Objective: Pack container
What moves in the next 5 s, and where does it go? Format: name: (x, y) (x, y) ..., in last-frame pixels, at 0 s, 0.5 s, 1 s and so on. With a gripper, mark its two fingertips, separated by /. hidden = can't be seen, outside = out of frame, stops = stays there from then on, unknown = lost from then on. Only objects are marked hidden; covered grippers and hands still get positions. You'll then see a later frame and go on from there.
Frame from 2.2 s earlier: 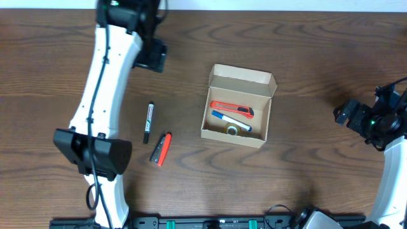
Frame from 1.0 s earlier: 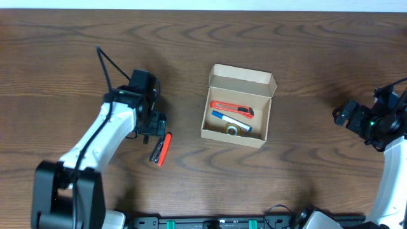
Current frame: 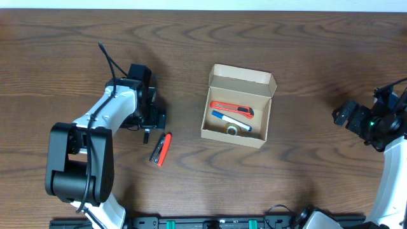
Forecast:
white marker with black cap: (148, 123) (148, 123) (149, 121) (150, 119) (151, 118) hidden hidden hidden hidden hidden (228, 120)
robot's left gripper: (134, 125)/(161, 127) (135, 125)/(162, 127) (145, 126)/(153, 126) (148, 128)/(150, 128) (165, 92)/(166, 92) (221, 98)/(221, 100) (234, 100)/(234, 101) (231, 117)/(231, 118) (226, 114)/(226, 121) (227, 107)/(228, 120) (161, 53)/(183, 73)

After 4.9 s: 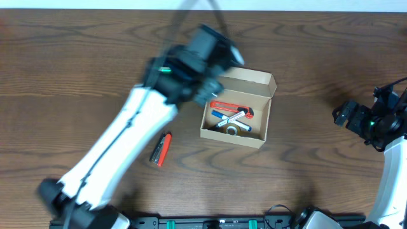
red and black stapler: (161, 149) (161, 149) (161, 149) (161, 149) (161, 149) (161, 149) (161, 149) (161, 149) (160, 149) (165, 120) (184, 73)
robot's left gripper: (191, 55)/(209, 83) (99, 93)/(127, 96) (123, 131)/(154, 136) (141, 147)/(168, 153) (151, 144)/(176, 154) (151, 144)/(175, 154) (150, 142)/(173, 151) (154, 141)/(168, 147) (159, 144)/(166, 146) (166, 108)/(173, 111) (206, 65)/(211, 72)

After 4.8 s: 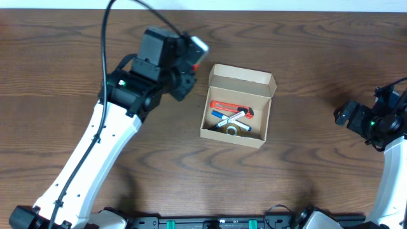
red and black stapler: (184, 73) hidden hidden (230, 128) (226, 128) (223, 127) stops
robot's left gripper: (188, 65)/(194, 70) (229, 96)/(231, 103) (243, 115)/(242, 122) (239, 124)/(239, 130) (237, 119)/(237, 133) (242, 93)/(243, 110) (176, 34)/(189, 46) (70, 38)/(85, 41) (99, 82)/(112, 84) (109, 89)/(121, 91) (108, 87)/(119, 89)
robot's right gripper: (337, 112)/(367, 128) (337, 112)/(368, 128) (337, 112)/(367, 128) (337, 113)/(367, 128) (337, 113)/(367, 128) (337, 112)/(367, 128) (341, 82)/(374, 91) (356, 79)/(356, 79) (341, 112)/(341, 112) (302, 117)/(302, 117) (287, 116)/(287, 116)

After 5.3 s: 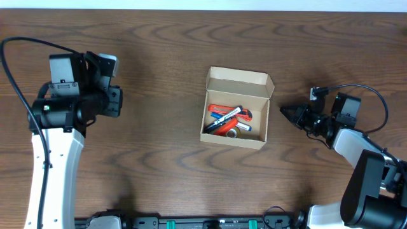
cardboard box with hinged lid: (237, 108) (237, 108) (237, 108) (237, 108) (237, 108) (237, 105) (237, 99) (225, 97) (224, 103) stops
red utility knife: (230, 112) (230, 112) (230, 112) (230, 112) (230, 112) (230, 112) (229, 111) (221, 110) stops
white marker with blue cap: (231, 122) (231, 122) (231, 122) (231, 122) (231, 122) (231, 122) (231, 122) (225, 120) stops
robot's left gripper: (111, 91)/(121, 93) (133, 108)/(141, 111) (146, 109)/(153, 112) (150, 104)/(157, 107) (150, 104)/(157, 107) (154, 104)/(161, 108) (154, 104)/(162, 107) (154, 104)/(162, 107) (153, 107)/(161, 110) (156, 105)/(162, 106) (177, 90)/(179, 90)
robot's right gripper: (282, 109)/(282, 109) (278, 109)/(278, 109) (270, 107)/(270, 107) (262, 100)/(262, 100) (260, 95)/(260, 95) (260, 89)/(260, 89) (259, 80)/(259, 80) (254, 82)/(254, 82) (257, 88)/(257, 88) (265, 100)/(265, 100) (267, 97)/(267, 97)

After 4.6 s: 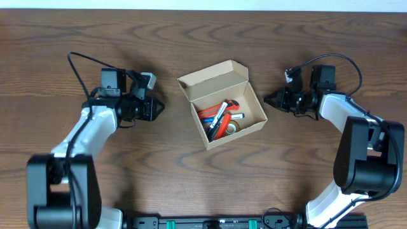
cardboard box with hinged lid: (223, 104) (224, 104) (226, 104) (226, 103) (228, 103) (229, 103) (229, 103) (229, 103) (230, 100) (229, 95) (229, 92)
robot's left gripper: (158, 106)/(163, 107) (180, 83)/(182, 82) (184, 90)/(184, 89) (186, 94)/(187, 93) (192, 91)/(193, 90) (189, 90)/(191, 89) (190, 95)/(192, 93) (194, 86)/(195, 84) (194, 84)/(196, 83) (196, 79)/(198, 78) (197, 81)/(199, 80)
robot's right gripper: (266, 99)/(266, 99) (267, 95)/(267, 95) (268, 93)/(268, 93) (275, 92)/(275, 92) (275, 92)/(275, 92) (266, 93)/(266, 93) (262, 93)/(262, 93) (256, 84)/(256, 84) (249, 85)/(249, 85) (249, 77)/(249, 77) (247, 78)/(247, 78)

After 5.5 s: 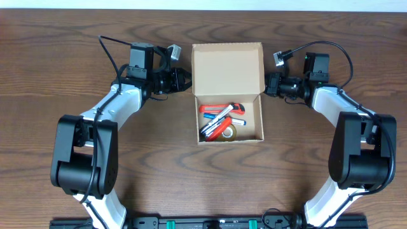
cardboard box with hinged lid: (228, 93) (228, 99) (229, 96) (230, 96) (229, 99) (229, 105) (230, 114) (230, 120) stops
robot's left gripper: (196, 79)/(197, 79) (196, 79)/(197, 79) (192, 81)/(195, 81) (193, 81)/(196, 81) (194, 82)/(196, 82) (194, 80)/(197, 80) (193, 79)/(196, 79) (189, 97)/(191, 97) (133, 94)/(139, 95) (94, 96)/(103, 96) (96, 96)/(105, 96)
robot's right gripper: (250, 82)/(250, 82) (251, 82)/(251, 82) (253, 86)/(253, 86) (254, 83)/(254, 83) (252, 69)/(252, 69) (249, 71)/(249, 71) (247, 81)/(247, 81) (249, 114)/(249, 114) (265, 94)/(265, 94) (245, 107)/(245, 107) (235, 122)/(235, 122)

